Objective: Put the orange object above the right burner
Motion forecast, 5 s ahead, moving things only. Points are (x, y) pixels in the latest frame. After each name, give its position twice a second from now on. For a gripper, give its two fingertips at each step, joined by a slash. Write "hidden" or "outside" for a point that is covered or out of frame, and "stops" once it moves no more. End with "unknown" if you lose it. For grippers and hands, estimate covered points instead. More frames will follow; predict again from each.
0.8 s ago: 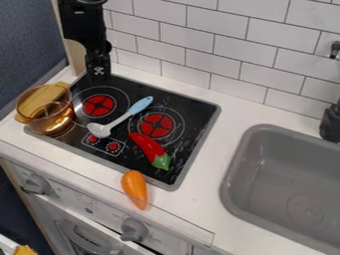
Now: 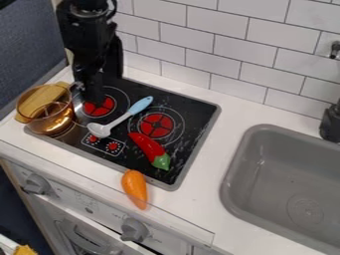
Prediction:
orange toy carrot: (135, 188) (135, 188) (135, 188) (135, 188) (137, 188) (145, 179) (148, 138) (158, 97) (168, 98) (175, 105) (176, 104)
black robot gripper: (96, 104)/(116, 78) (112, 153)/(143, 131) (114, 177)/(149, 156) (118, 192)/(153, 175) (124, 193)/(147, 182) (133, 185)/(155, 174) (133, 144)/(155, 130) (144, 103)/(162, 89) (157, 102)/(172, 90) (165, 110)/(180, 97) (163, 111)/(182, 96)

